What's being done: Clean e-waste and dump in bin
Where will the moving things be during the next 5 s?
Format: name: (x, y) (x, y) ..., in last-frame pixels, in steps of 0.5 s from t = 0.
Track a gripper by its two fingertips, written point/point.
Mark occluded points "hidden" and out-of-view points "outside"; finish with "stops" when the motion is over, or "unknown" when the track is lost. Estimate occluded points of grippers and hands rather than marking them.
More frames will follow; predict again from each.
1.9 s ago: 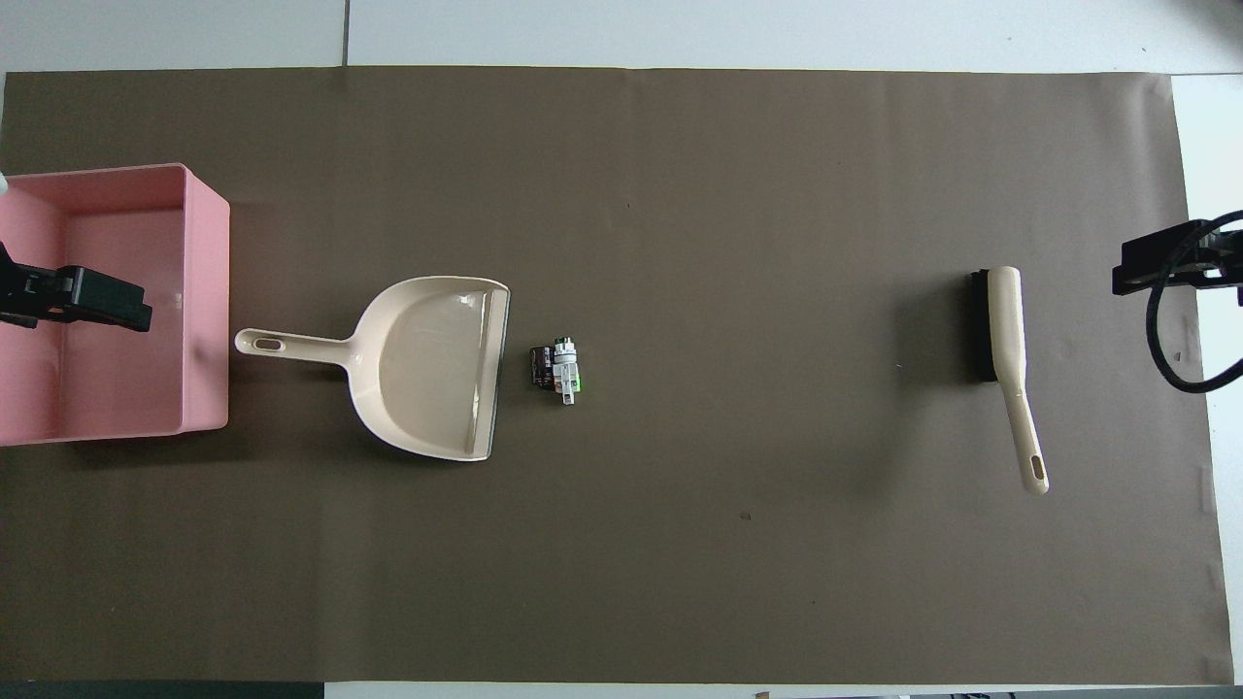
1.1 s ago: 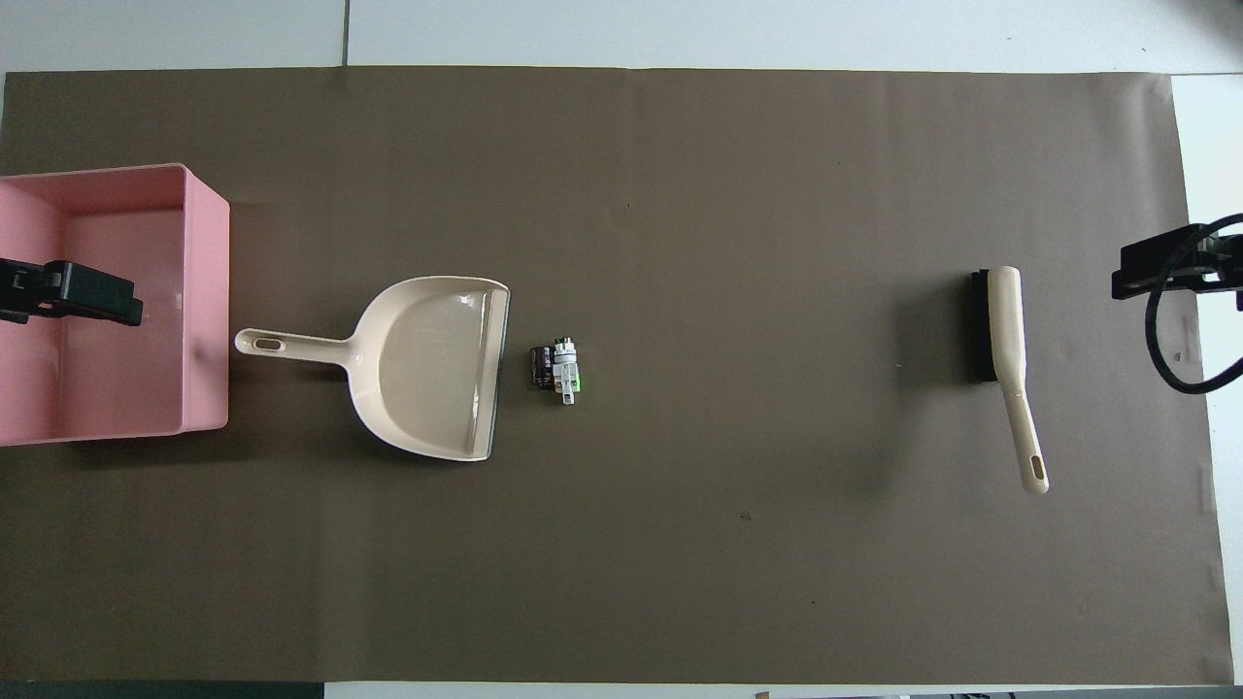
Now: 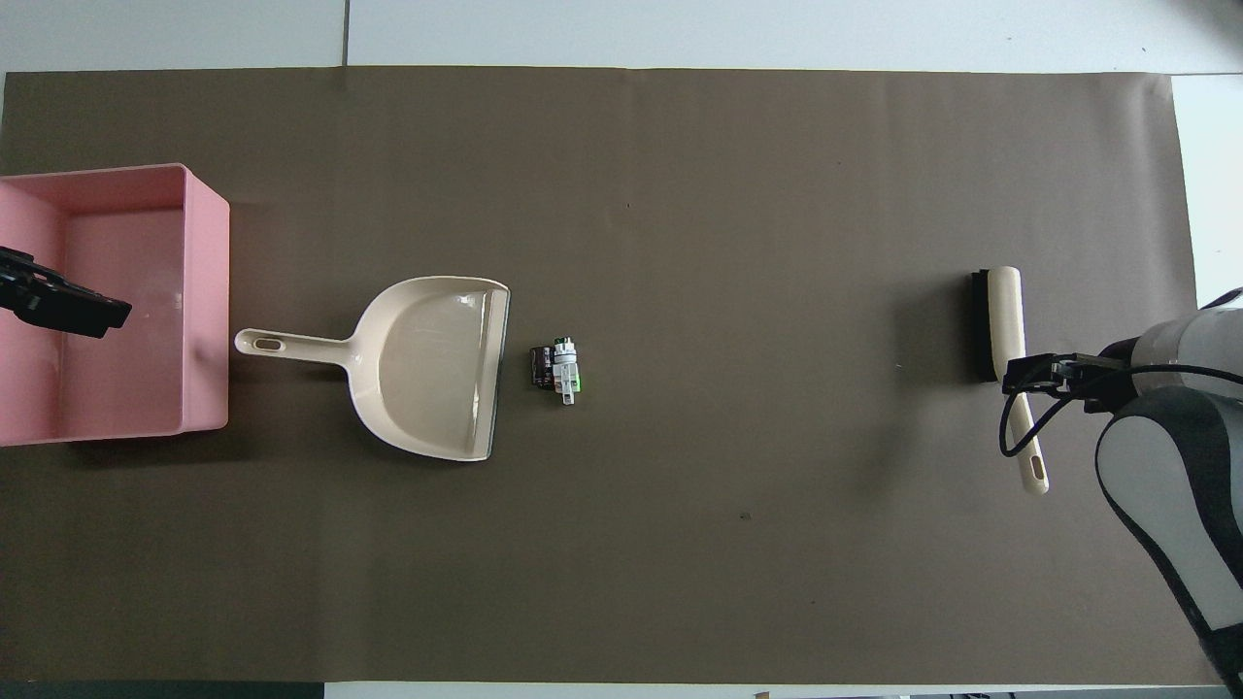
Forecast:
beige dustpan: (400, 365) (400, 365) (400, 365) (400, 365) (400, 365) (396, 362) (379, 350) (383, 354) (400, 370) (415, 381) (414, 382)
beige hand brush with black bristles: (1008, 369) (1008, 369) (1008, 369) (1008, 369) (1008, 369) (1008, 367) (1008, 361) (959, 346) (839, 353) (720, 368) (642, 388)
robot's left gripper: (109, 311)/(16, 263) (148, 331)/(106, 250) (254, 345)/(250, 267) (291, 370)/(290, 299) (307, 378)/(307, 311) (315, 373)/(316, 323) (304, 354)/(304, 329) (281, 355)/(283, 329) (306, 376)/(307, 350) (324, 388)/(324, 362) (324, 391)/(324, 366)
robot's right gripper: (1085, 399)/(1008, 382) (1060, 411)/(989, 400) (1055, 416)/(985, 408) (1050, 419)/(984, 413) (1036, 419)/(990, 415) (1030, 418)/(993, 415) (1022, 412)/(1003, 410) (993, 382)/(973, 383) (856, 406)/(835, 409) (732, 419)/(711, 420) (642, 436)/(623, 437)

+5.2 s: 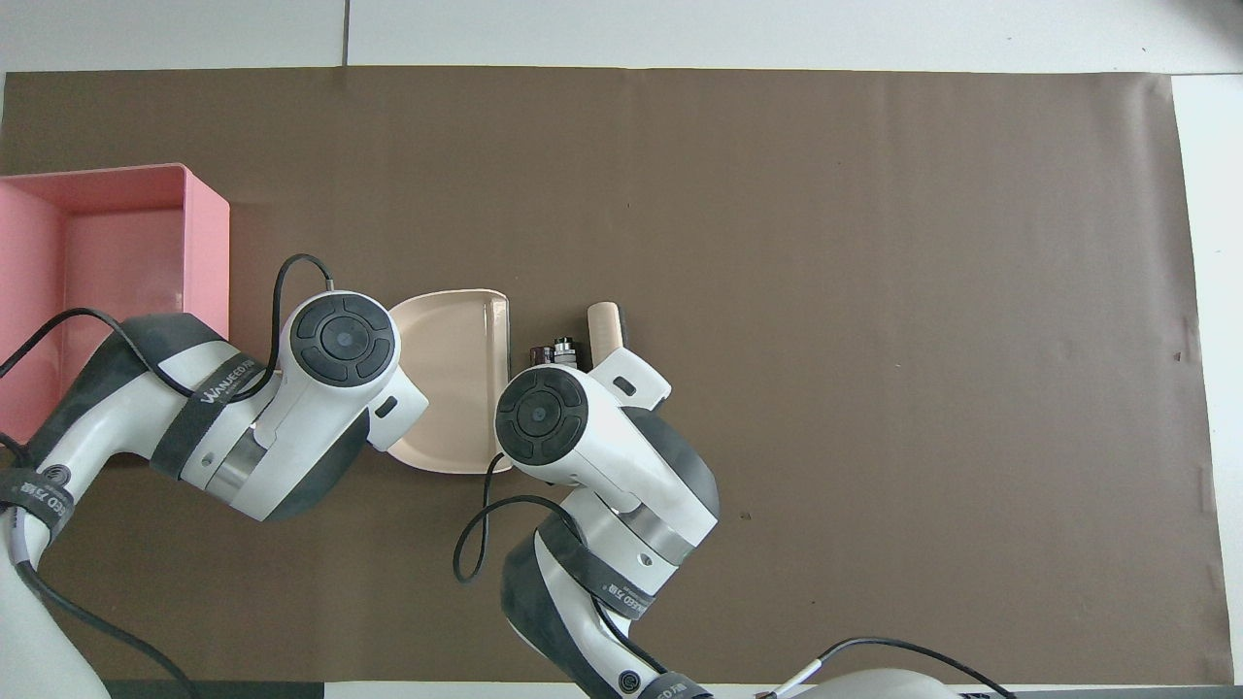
beige dustpan: (414, 382) (414, 382) (411, 378) (405, 364) (402, 364) (303, 321) (130, 292) (14, 291) stops
beige hand brush with black bristles: (610, 396) (536, 417) (468, 415) (484, 395) (710, 303) (907, 282) (1008, 316) (1013, 343) (1013, 358) stops
small black electronic part: (542, 365) (483, 364) (414, 330) (417, 322) (406, 316) (309, 274) (136, 243) (12, 239) (177, 291) (176, 299) (175, 315)
white push-button switch with green and orange parts: (565, 371) (507, 387) (437, 393) (436, 383) (433, 384) (338, 345) (166, 318) (28, 321) (55, 322) (123, 327) (167, 342)
robot's left gripper: (324, 391)/(324, 366) (324, 392)/(323, 366) (324, 388)/(322, 363) (324, 377)/(321, 352) (322, 376)/(321, 351) (201, 338)/(199, 311) (6, 326)/(1, 296) outside outside outside outside
robot's right gripper: (629, 449)/(610, 450) (559, 472)/(540, 476) (479, 459)/(459, 462) (489, 454)/(467, 456) (731, 359)/(707, 356) (936, 333)/(914, 332) (1035, 363)/(1015, 362) (1033, 389)/(1014, 388) (1028, 402)/(1010, 402) (1045, 399)/(991, 399) (1091, 307)/(1007, 320)

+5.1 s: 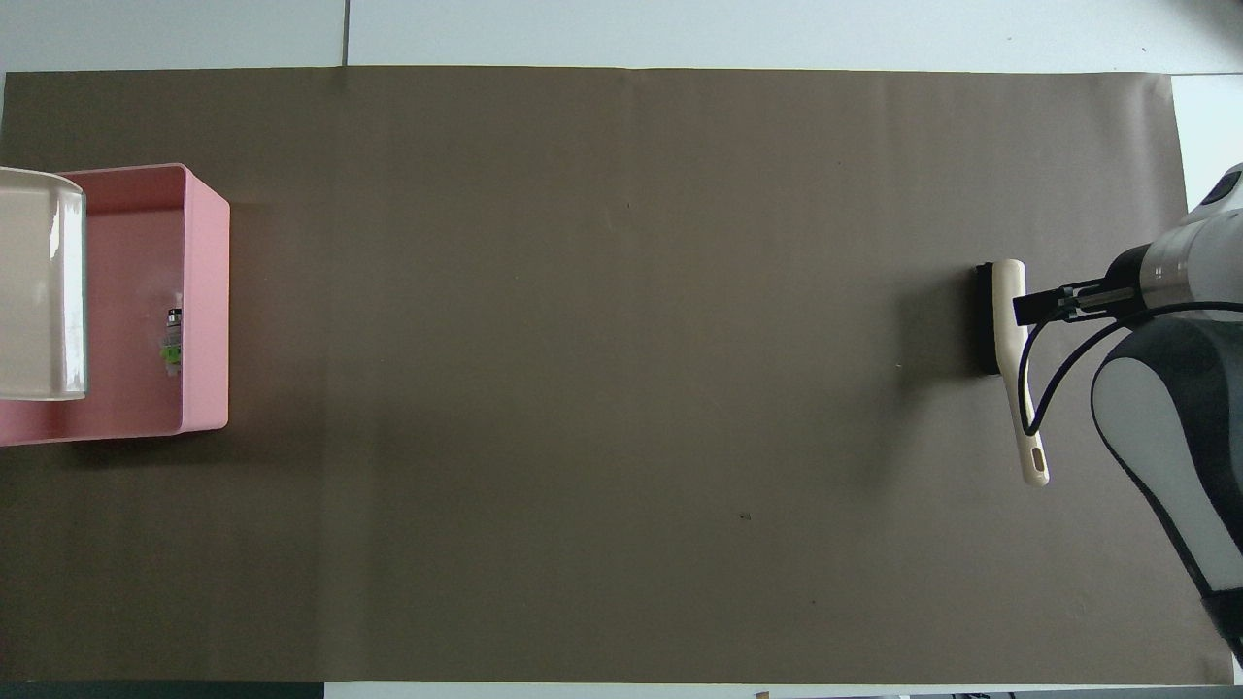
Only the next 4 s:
beige dustpan: (16, 285) (176, 302) (330, 343) (383, 358) (396, 359) stops
robot's left gripper: outside (40, 295)/(44, 263) (239, 340)/(243, 313) (291, 343)/(296, 318) (305, 346)/(312, 316) (266, 380)/(251, 307) (269, 358)/(195, 318) (164, 290)/(66, 275) (110, 289)/outside
robot's right gripper: (1108, 296)/(1020, 310) outside/(1144, 271) outside/(1192, 280) outside/(1165, 291) outside/(1153, 294) outside/(1141, 296) outside/(1149, 284) outside/(1134, 286) outside/(1136, 286)

